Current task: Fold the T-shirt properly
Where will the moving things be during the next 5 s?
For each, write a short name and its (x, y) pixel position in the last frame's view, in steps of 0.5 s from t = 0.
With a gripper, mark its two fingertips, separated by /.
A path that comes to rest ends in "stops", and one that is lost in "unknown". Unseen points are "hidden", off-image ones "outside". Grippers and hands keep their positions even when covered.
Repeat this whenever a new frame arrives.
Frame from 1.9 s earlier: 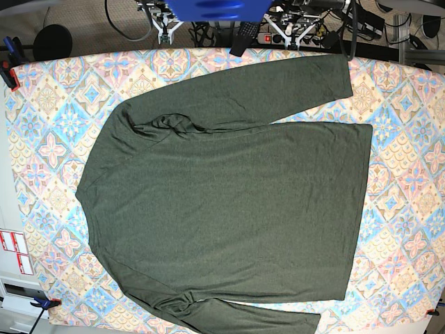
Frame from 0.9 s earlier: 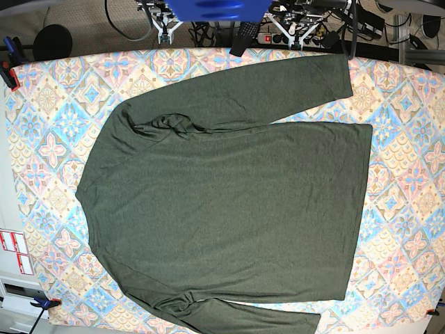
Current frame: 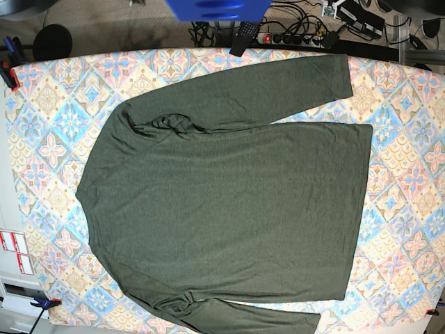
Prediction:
robot's left gripper: outside (331, 7)/(331, 7) (320, 42)/(319, 42) (361, 66)/(349, 69) (360, 68)/(345, 72) (341, 69)/(325, 72) (331, 69)/(319, 70) (302, 60)/(292, 61) (326, 70)/(324, 70) (341, 83)/(339, 83) (343, 83)/(341, 83)
robot's right gripper: outside outside (112, 24)/(111, 24) (114, 29)/(113, 29) (120, 33)/(119, 33) (119, 37)/(119, 37) (119, 37)/(119, 37) (121, 41)/(120, 41) (119, 55)/(119, 55) (121, 83)/(114, 82) (129, 115)/(112, 112)

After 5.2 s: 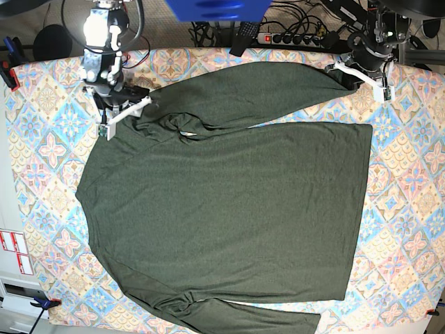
dark green long-sleeved T-shirt: (226, 199) (226, 199) (226, 199) (228, 197) (222, 192) (218, 190) (218, 191) (218, 191) (218, 191) (217, 189) (211, 181)
robot's left gripper: (343, 83)/(341, 83) (342, 82)/(340, 82) (342, 82)/(341, 82) (347, 77)/(346, 77) (345, 66)/(344, 65) (348, 53)/(346, 53) (348, 57)/(346, 57) (348, 57)/(346, 57) (349, 64)/(348, 64) (350, 64)/(348, 64) (356, 52)/(354, 51)
robot's right gripper: (142, 108)/(126, 104) (137, 108)/(124, 101) (129, 105)/(127, 103) (131, 93)/(130, 92) (106, 75)/(105, 75) (96, 62)/(96, 62) (112, 93)/(101, 92) (121, 90)/(112, 88) (130, 96)/(121, 93) (131, 97)/(130, 97) (107, 74)/(106, 74)

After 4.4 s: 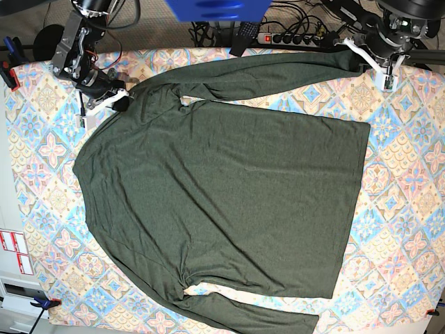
dark green long-sleeved T-shirt: (218, 191) (212, 182) (210, 180) (211, 185) (211, 190) stops
robot's left gripper: (350, 64)/(348, 64) (355, 53)/(353, 52) (363, 66)/(361, 65) (373, 121)/(371, 121) (375, 134)/(373, 134) (376, 128)/(365, 128) (372, 111)/(354, 110) (360, 114)/(342, 114) (356, 112)/(338, 113) (348, 115)/(330, 116) (345, 114)/(327, 117)
robot's right gripper: (131, 97)/(130, 97) (111, 76)/(110, 76) (101, 82)/(100, 82) (100, 112)/(99, 112) (117, 128)/(117, 128) (118, 122)/(117, 122) (118, 115)/(118, 115) stops

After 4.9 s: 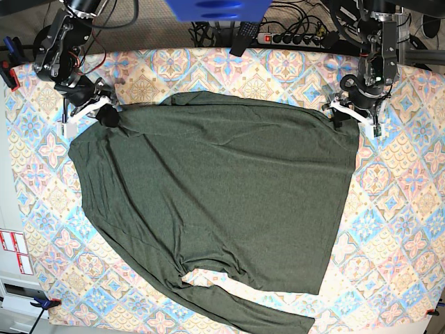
dark green long-sleeved T-shirt: (211, 189) (211, 189) (211, 189) (211, 189) (211, 189) (211, 189) (211, 189) (211, 188) (213, 179) (215, 171) (214, 183)
robot's left gripper: (345, 114)/(328, 117) (334, 115)/(329, 116) (333, 105)/(332, 105) (349, 126)/(343, 127) (356, 110)/(341, 113) (353, 118)/(339, 122) (348, 126)/(334, 130) (334, 114)/(332, 114) (349, 89)/(347, 89) (357, 74)/(355, 74) (366, 121)/(364, 121)
robot's right gripper: (120, 116)/(119, 116) (121, 116)/(120, 116) (120, 113)/(120, 113) (123, 111)/(122, 111) (123, 112)/(123, 111) (123, 111)/(123, 111) (123, 112)/(123, 111) (123, 111)/(123, 111) (122, 89)/(121, 89) (100, 81)/(99, 81) (98, 112)/(98, 112)

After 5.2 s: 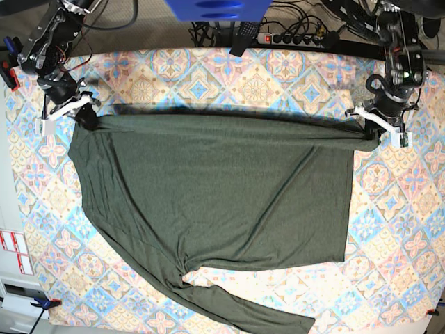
robot's left gripper: (368, 132)/(366, 132) (362, 156)/(360, 156) (360, 160)/(358, 161) (353, 152)/(340, 156) (363, 134)/(346, 138) (349, 128)/(334, 134) (346, 138)/(336, 143) (340, 139)/(338, 140) (340, 138)/(338, 139) (340, 137)/(338, 138) (347, 124)/(344, 125)
robot's right gripper: (98, 121)/(98, 121) (108, 141)/(107, 141) (106, 159)/(106, 159) (116, 144)/(113, 142) (108, 133)/(103, 130) (109, 131)/(103, 128) (109, 131)/(103, 128) (118, 121)/(112, 117) (120, 132)/(113, 125) (122, 143)/(117, 139) (108, 125)/(107, 124)

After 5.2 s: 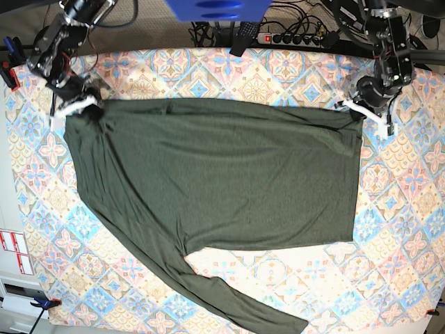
dark green long-sleeved T-shirt: (213, 181) (213, 155) (215, 145) stops
robot's left gripper: (353, 113)/(351, 113) (361, 88)/(359, 89) (369, 77)/(367, 77) (376, 74)/(360, 75) (390, 88)/(374, 92) (398, 148)/(382, 152) (378, 193)/(362, 198) (368, 197)/(354, 204) (370, 196)/(356, 203) (363, 185)/(348, 191) (362, 185)/(347, 191)
robot's right gripper: (103, 108)/(103, 108) (105, 81)/(105, 80) (106, 70)/(105, 70) (103, 71)/(98, 68) (87, 65)/(82, 61) (90, 130)/(84, 128) (100, 155)/(92, 154) (100, 159)/(92, 157) stops

